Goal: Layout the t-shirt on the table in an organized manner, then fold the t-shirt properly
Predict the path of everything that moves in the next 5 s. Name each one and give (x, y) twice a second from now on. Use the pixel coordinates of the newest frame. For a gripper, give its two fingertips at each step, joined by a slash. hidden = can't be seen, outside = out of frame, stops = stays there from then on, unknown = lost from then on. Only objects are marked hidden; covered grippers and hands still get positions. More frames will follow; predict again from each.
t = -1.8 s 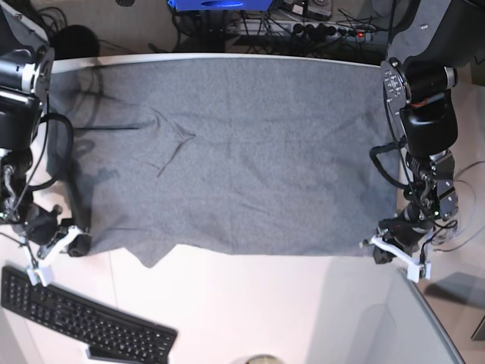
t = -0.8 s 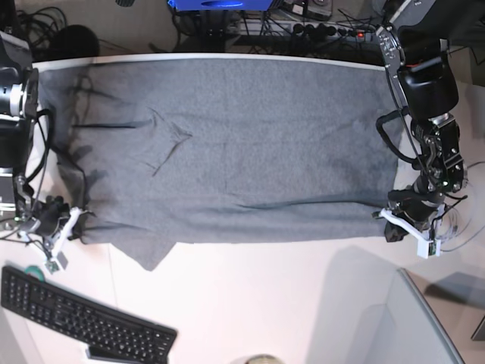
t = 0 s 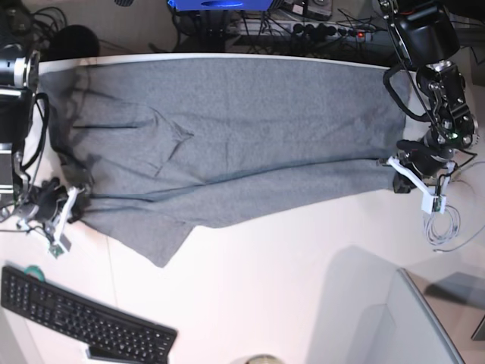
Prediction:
grey t-shirt: (214, 141) (214, 137) (213, 136) (213, 136) (214, 136) (219, 136) (224, 136) (214, 136) stops
robot's left gripper: (400, 191)/(398, 191) (396, 179)/(394, 179) (396, 180)/(394, 180) (396, 180)/(394, 180) (396, 179)/(394, 179) (395, 173)/(393, 173) stops
robot's right gripper: (79, 223)/(78, 223) (82, 206)/(78, 208) (88, 241)/(66, 245) (96, 243)/(74, 243) (85, 197)/(85, 197) (112, 203)/(112, 203) (104, 197)/(104, 197) (77, 195)/(77, 195) (54, 196)/(54, 196) (55, 221)/(54, 221) (86, 254)/(71, 257)

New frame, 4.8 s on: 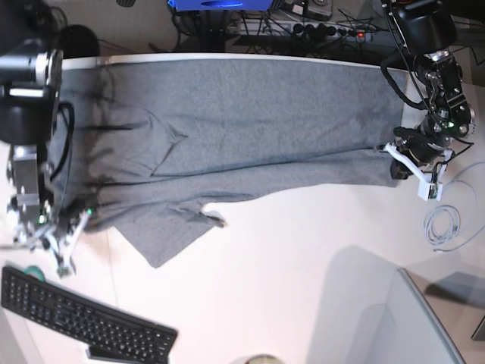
robot's right gripper: (71, 241)/(70, 241) (95, 249)/(79, 252) (98, 238)/(95, 239) (90, 248)/(90, 248) (107, 238)/(80, 244) (101, 234)/(90, 236) (92, 249)/(91, 249) (90, 230)/(89, 230) (92, 192)/(92, 192) (104, 227)/(80, 232) (114, 225)/(93, 224)

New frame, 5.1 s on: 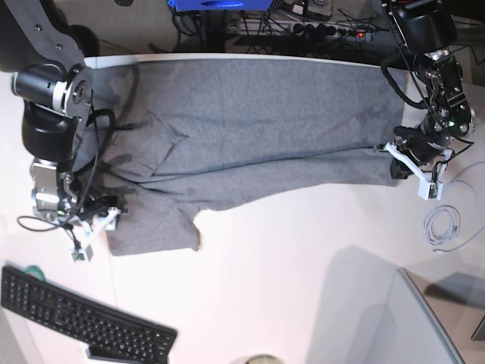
grey t-shirt: (215, 136) (215, 136) (215, 139) (216, 144) (215, 149) stops
robot's left gripper: (396, 176)/(394, 176) (396, 176)/(394, 176) (401, 195)/(400, 195) (389, 205)/(388, 205) (395, 208)/(393, 208) (392, 207)/(391, 207) (391, 201)/(390, 200) (391, 201)/(390, 200) (391, 201)/(390, 201) (392, 201)/(390, 201) (392, 206)/(391, 206)
robot's right gripper: (114, 225)/(93, 224) (103, 221)/(102, 221) (100, 236)/(99, 236) (105, 264)/(104, 265) (101, 275)/(100, 275) (124, 251)/(99, 257) (104, 240)/(78, 243) (108, 219)/(82, 223) (122, 221)/(96, 224) (100, 226)/(100, 226) (94, 257)/(94, 257)

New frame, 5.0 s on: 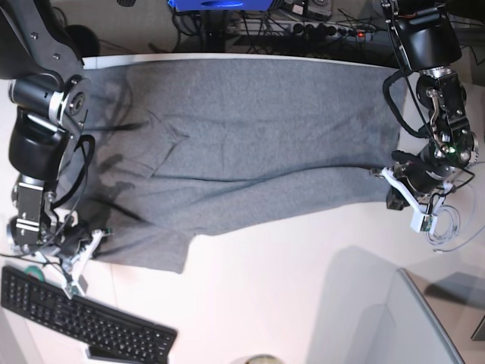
grey t-shirt: (214, 148) (214, 151) (215, 149) (216, 144) (216, 129) (216, 124) (216, 121) stops
robot's left gripper: (392, 206)/(391, 206) (396, 223)/(394, 223) (401, 212)/(400, 212) (399, 201)/(397, 200) (392, 176)/(391, 175) (391, 163)/(390, 163) (390, 155)/(389, 154) (390, 158)/(389, 157) (390, 150)/(389, 150) (387, 141)/(385, 140) (382, 136)/(381, 136)
robot's right gripper: (94, 257)/(94, 257) (98, 260)/(98, 260) (87, 264)/(87, 264) (74, 242)/(74, 242) (75, 210)/(75, 210) (67, 186)/(66, 186) (60, 172)/(60, 172) (59, 165)/(59, 166) (68, 145)/(68, 145) stops

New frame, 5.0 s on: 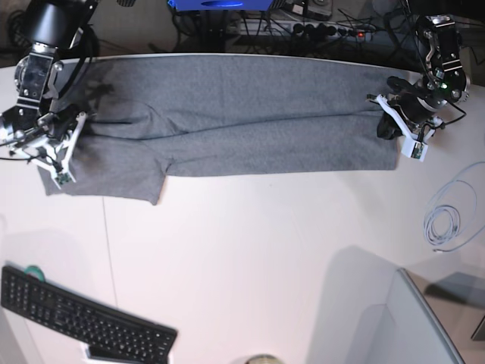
robot's left gripper: (382, 136)/(381, 136) (388, 139)/(378, 136) (457, 154)/(429, 154) (477, 131)/(451, 136) (477, 117)/(452, 122) (478, 120)/(452, 125) (477, 119)/(452, 124) (476, 116)/(451, 121) (473, 111)/(448, 117) stops
robot's right gripper: (68, 145)/(68, 146) (62, 156)/(40, 158) (65, 209)/(39, 210) (113, 202)/(89, 213) (154, 199)/(131, 210) (149, 200)/(148, 200) (160, 215)/(151, 220) (175, 211)/(152, 218) (173, 207)/(151, 211) (160, 201)/(158, 201) (147, 189)/(146, 190)

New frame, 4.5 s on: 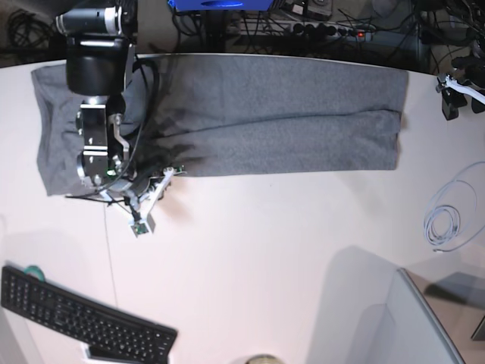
robot's left gripper: (472, 111)/(448, 116) (471, 113)/(447, 118) (468, 115)/(444, 120) (430, 128)/(404, 127) (411, 130)/(384, 127) (389, 124)/(389, 124) (381, 115)/(381, 115) stops
robot's right gripper: (160, 201)/(158, 201) (147, 189)/(146, 190) (139, 146)/(137, 146) (140, 116)/(139, 116) (152, 141)/(128, 145) (31, 207)/(22, 201) (53, 212)/(37, 201) (55, 205)/(39, 194) (54, 201)/(41, 192) (58, 186)/(58, 185) (50, 187)/(50, 187)

